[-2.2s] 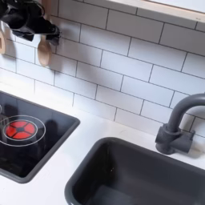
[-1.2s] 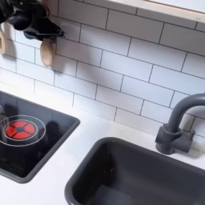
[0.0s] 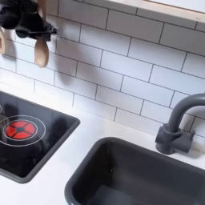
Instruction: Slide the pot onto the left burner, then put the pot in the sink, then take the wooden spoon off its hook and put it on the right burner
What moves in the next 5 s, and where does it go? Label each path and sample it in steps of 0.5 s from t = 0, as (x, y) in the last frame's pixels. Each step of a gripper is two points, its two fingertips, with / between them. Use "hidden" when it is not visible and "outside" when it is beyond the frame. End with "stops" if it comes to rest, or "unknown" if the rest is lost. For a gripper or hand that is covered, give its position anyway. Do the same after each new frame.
wooden spoon: (42, 31) (39, 30) (38, 30) (38, 29) (40, 31) (42, 33) (44, 33) (46, 34) stops
black robot gripper: (39, 38)/(48, 40) (37, 36)/(46, 38) (36, 36)/(45, 38) (35, 35)/(44, 36) (37, 37)/(46, 40) (39, 39)/(48, 42) (41, 41)/(51, 43) (43, 42)/(53, 44) (41, 43)/(53, 46) (32, 47)/(51, 51) (22, 55)/(43, 60)

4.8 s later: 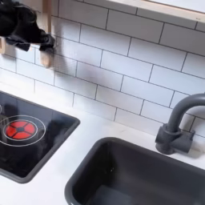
steel pot with toy food: hidden hidden hidden hidden hidden hidden hidden hidden (3, 114) (11, 123) (20, 131)
black robot gripper: (27, 50)/(51, 54) (16, 64)/(32, 69) (4, 78)/(14, 84) (0, 90)/(1, 97) outside outside outside outside (0, 130)/(0, 136) (13, 135)/(17, 141) (36, 138)/(40, 144)

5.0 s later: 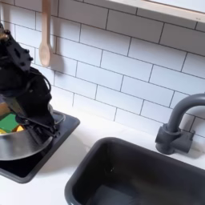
steel pot with toy food: (20, 131) (39, 140) (58, 148) (80, 153) (101, 160) (118, 165) (125, 169) (129, 178) (133, 191) stops
black robot gripper: (36, 138)/(40, 144) (57, 152)/(60, 158) (78, 165)/(81, 172) (99, 172)/(101, 180) (119, 180)/(121, 189) (135, 186)/(136, 195) (143, 190)/(144, 200) (142, 185)/(151, 202) (136, 172)/(158, 202) (100, 140)/(127, 162) (47, 112)/(74, 128)

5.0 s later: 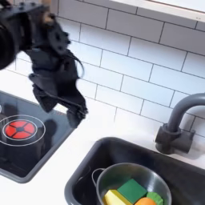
wooden spoon: (45, 32) (45, 32) (44, 32) (44, 32) (45, 32) (45, 32) (46, 32) (45, 32) (46, 32) (50, 33) (44, 32)
black robot gripper: (47, 112)/(74, 128) (34, 96)/(61, 109) (22, 81)/(49, 91) (16, 67)/(43, 75) (16, 54)/(42, 61) (16, 42)/(42, 48) (19, 36)/(46, 42) (24, 36)/(49, 42) (31, 46)/(54, 53) (29, 52)/(50, 58) (28, 47)/(51, 52)

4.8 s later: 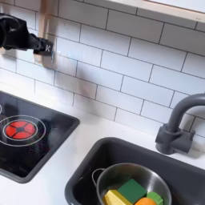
wooden spoon: (44, 32) (44, 32) (49, 33) (46, 33) (44, 31) (41, 29) (39, 27) (37, 26) (35, 38) (32, 54) (22, 77)
black robot gripper: (26, 50)/(49, 55) (31, 42)/(54, 47) (37, 38)/(60, 43) (38, 36)/(60, 40) (39, 34)/(59, 38) (37, 33)/(54, 36) (36, 32)/(49, 33) (35, 31)/(45, 32) (33, 44)/(44, 46) (30, 62)/(40, 65) (20, 83)/(29, 87)

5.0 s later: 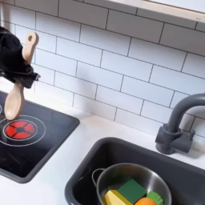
wooden spoon: (22, 77) (12, 98) (7, 102) (6, 109) (5, 115) (5, 121) (5, 127) stops
black robot gripper: (20, 83)/(29, 87) (9, 105)/(16, 110) (2, 122)/(5, 127) (0, 133)/(0, 139) (0, 129)/(0, 136) (0, 120)/(0, 130) (0, 112)/(0, 123) outside outside outside outside

